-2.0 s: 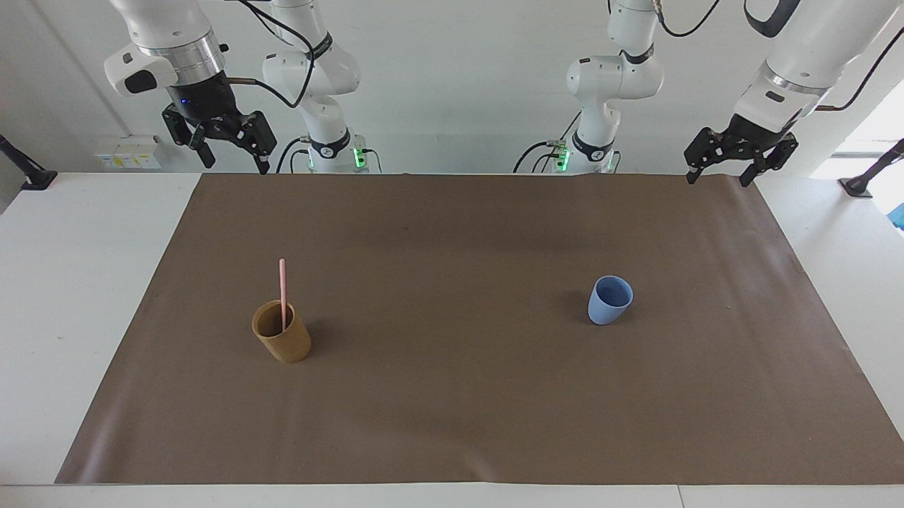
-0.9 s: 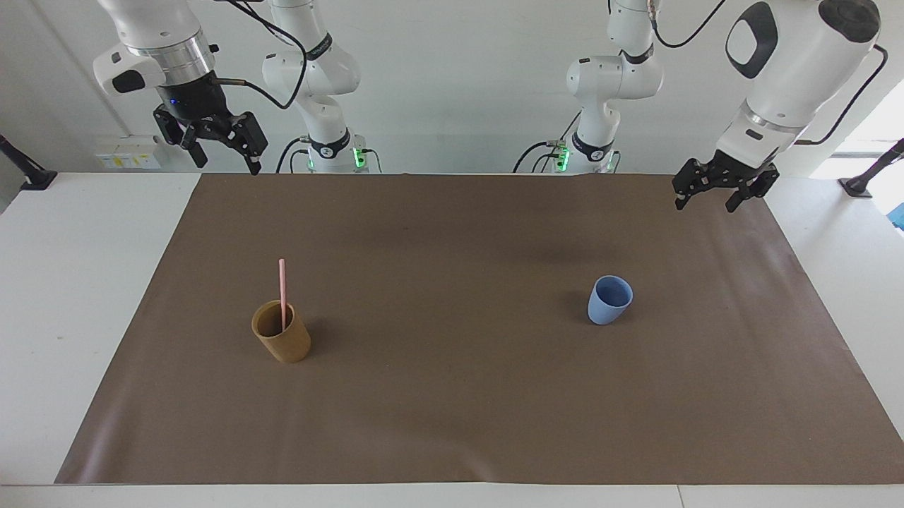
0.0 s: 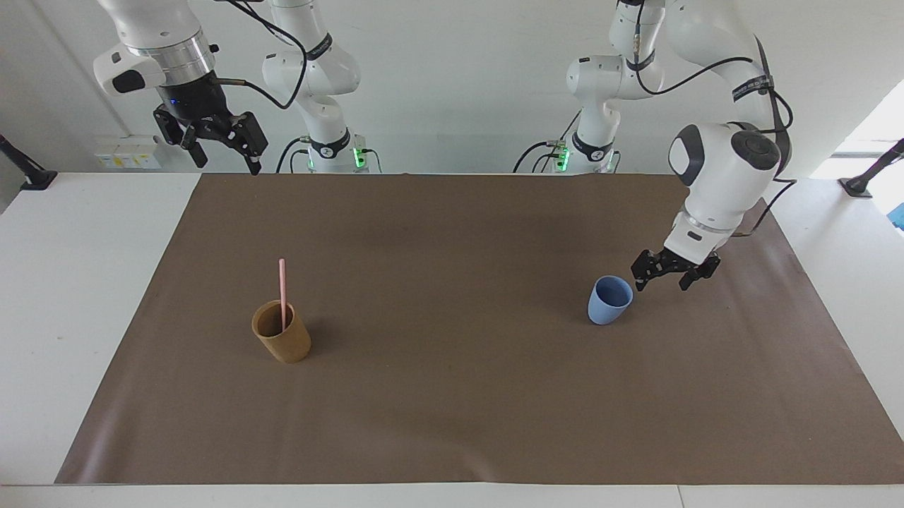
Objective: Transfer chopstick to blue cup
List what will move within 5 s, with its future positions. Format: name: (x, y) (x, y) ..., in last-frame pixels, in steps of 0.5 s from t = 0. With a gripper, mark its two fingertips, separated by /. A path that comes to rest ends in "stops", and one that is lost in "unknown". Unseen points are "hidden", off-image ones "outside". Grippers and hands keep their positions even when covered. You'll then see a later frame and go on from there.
blue cup: (609, 301) (609, 301) (611, 301) (612, 294) (576, 272) (499, 282) (458, 286) (441, 287) stops
robot's left gripper: (640, 290)/(681, 289) (621, 302)/(660, 300) (622, 303)/(634, 302) (644, 293)/(646, 293) (589, 267)/(592, 267) (507, 288)/(510, 288) (471, 284)/(473, 284) (456, 290)/(458, 289) (447, 287)/(473, 285) (532, 266)/(576, 263) (623, 253)/(669, 253)
robot's right gripper: (205, 164)/(255, 171) (205, 164)/(255, 171) (205, 164)/(255, 171) (205, 164)/(255, 171) (205, 164)/(255, 171) (205, 164)/(255, 171) (206, 163)/(256, 170) (212, 183)/(263, 188) (231, 236)/(281, 236) (258, 264)/(299, 262) (274, 265)/(288, 264)

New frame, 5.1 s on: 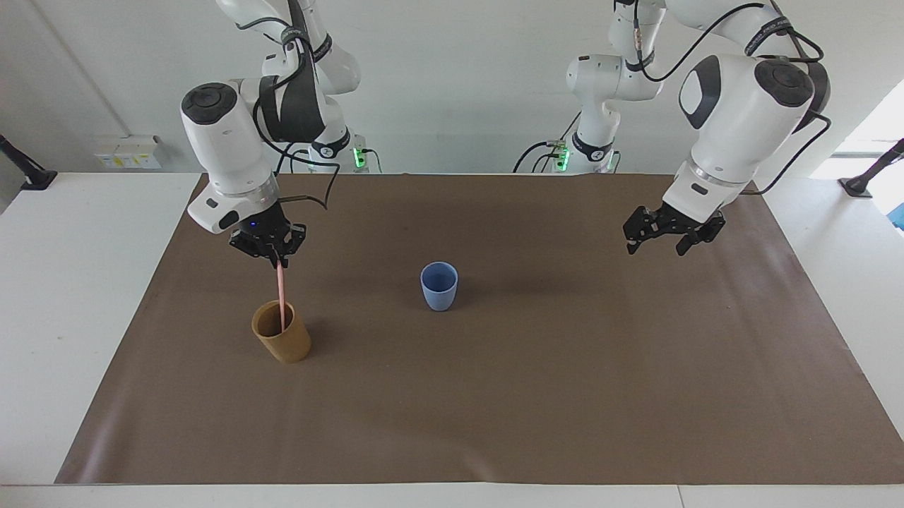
pink chopstick: (282, 306) (282, 300) (276, 258) (335, 223) (407, 222) (432, 234) (434, 259) (427, 264) stops
robot's left gripper: (633, 251)/(679, 252) (692, 225)/(739, 228) (701, 183)/(750, 187) (702, 168)/(752, 171) stops
robot's right gripper: (277, 265)/(286, 264) (273, 260)/(277, 259) (255, 201)/(260, 201) (331, 166)/(336, 166) (408, 171)/(412, 171) (430, 188)/(434, 189) (433, 221)/(437, 222) (416, 227)/(441, 234) (334, 231)/(378, 238) (235, 207)/(284, 212) (221, 172)/(272, 178)

